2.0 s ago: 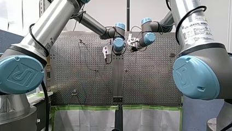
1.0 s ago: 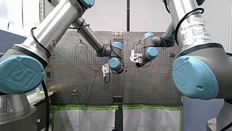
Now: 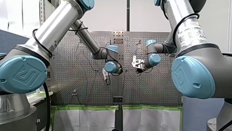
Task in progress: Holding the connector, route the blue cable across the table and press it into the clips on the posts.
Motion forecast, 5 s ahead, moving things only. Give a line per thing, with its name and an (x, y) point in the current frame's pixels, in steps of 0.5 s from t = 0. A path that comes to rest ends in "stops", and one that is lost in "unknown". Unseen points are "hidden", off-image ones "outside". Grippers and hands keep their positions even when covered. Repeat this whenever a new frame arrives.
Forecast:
robot's left gripper: (121, 69) (121, 72) (119, 72) (120, 70) (121, 71) (123, 68) (132, 68) (133, 69) (135, 67) (135, 69) (134, 72)
robot's right gripper: (138, 70) (140, 71) (142, 69) (143, 68) (143, 68) (143, 69) (144, 68) stops

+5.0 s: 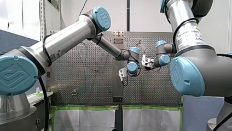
robot's left gripper: (134, 72) (135, 71) (135, 68) (135, 68) (133, 69) (132, 64) (134, 53) (133, 47) (134, 48) (135, 46) (134, 45)
robot's right gripper: (145, 68) (145, 68) (145, 68) (143, 64) (143, 64) (143, 62) (144, 50) (144, 38) (144, 35) (146, 38) (148, 39)

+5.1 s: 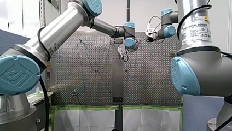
robot's left gripper: (134, 46) (130, 46) (133, 47) (134, 49) (135, 43) (131, 34) (127, 26) (124, 30) (125, 48) (124, 66) (114, 81)

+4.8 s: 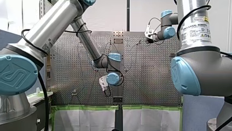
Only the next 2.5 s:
robot's left gripper: (118, 76) (109, 84) (104, 86) stops

